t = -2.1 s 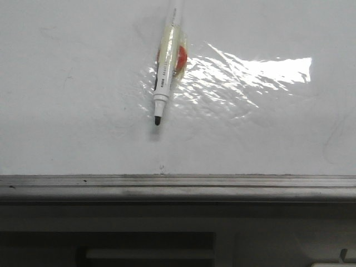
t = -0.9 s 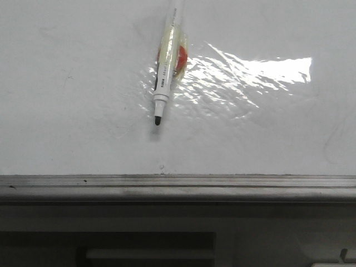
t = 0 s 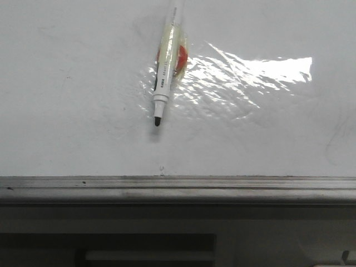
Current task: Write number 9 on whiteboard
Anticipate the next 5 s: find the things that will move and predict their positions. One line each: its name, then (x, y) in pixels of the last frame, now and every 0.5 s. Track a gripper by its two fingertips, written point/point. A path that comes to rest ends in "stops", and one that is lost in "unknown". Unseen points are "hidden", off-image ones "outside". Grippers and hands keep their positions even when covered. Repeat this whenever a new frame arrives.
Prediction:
white marker with taped red magnet: (169, 59) (169, 59) (169, 59) (169, 59) (177, 67) (177, 67) (179, 63) (185, 96) (194, 119) (209, 95) (207, 97)
left gripper: outside outside (122, 41)/(91, 57) (166, 65)/(132, 76) (204, 96)/(168, 102) (198, 72)/(166, 87) (190, 77)/(174, 87) (167, 136)/(162, 119) (150, 187)/(155, 146) (165, 164)/(169, 123) (164, 161)/(166, 122)
right gripper: outside outside outside outside outside outside outside outside outside (282, 79)/(260, 56) (148, 101)/(175, 96)

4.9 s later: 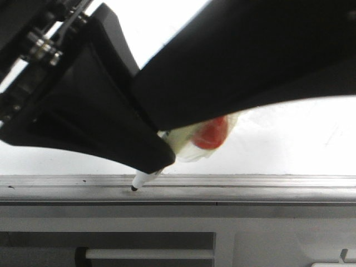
white marker with taped red magnet: (209, 95) (199, 106) (244, 56) (280, 17) (285, 13) (290, 9) (295, 8) (291, 12) (305, 19) (311, 17) (309, 12)
left gripper: (165, 164)/(167, 126) (159, 151)/(165, 107) outside outside outside outside outside outside outside outside outside
right gripper: (146, 106)/(172, 100) (156, 83)/(186, 80) outside outside outside outside outside outside outside outside outside

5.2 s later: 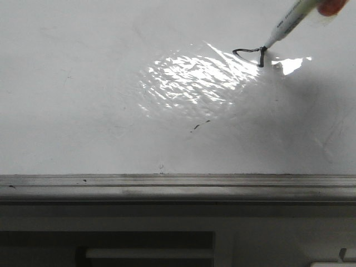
white marker with taped red magnet: (307, 11) (319, 67) (320, 93) (299, 76) (253, 72) (236, 75) (219, 77) (208, 84) (199, 81) (190, 58) (196, 41)
left gripper: outside outside outside (45, 30)/(29, 13) (157, 122)/(135, 71) (169, 149)/(148, 95) (182, 176)/(161, 118) (182, 191)/(160, 127) (178, 186)/(154, 127) (190, 152)/(157, 100) (209, 89)/(179, 89)
right gripper: outside outside (313, 58)/(331, 60) (295, 24)/(316, 27) (233, 29)/(259, 31) (209, 33)/(238, 35) (184, 38)/(218, 38) (178, 33)/(212, 33) (186, 0)/(214, 0) outside outside

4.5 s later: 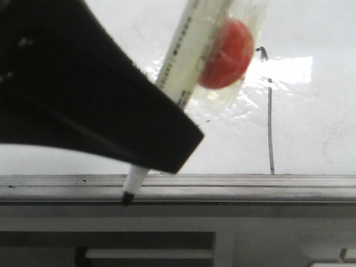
white marker with taped red magnet: (190, 58) (196, 41) (158, 38) (170, 23) (178, 13) (176, 17) (164, 40) (159, 51) (162, 49) stops
left gripper: (190, 152)/(157, 100) (209, 89)/(179, 89) (172, 75)/(148, 84) (182, 50)/(155, 56) (196, 22)/(168, 29) (195, 22)/(169, 30) (178, 64)/(153, 70) (170, 87)/(146, 92) (181, 80)/(149, 87) (191, 75)/(148, 83) outside

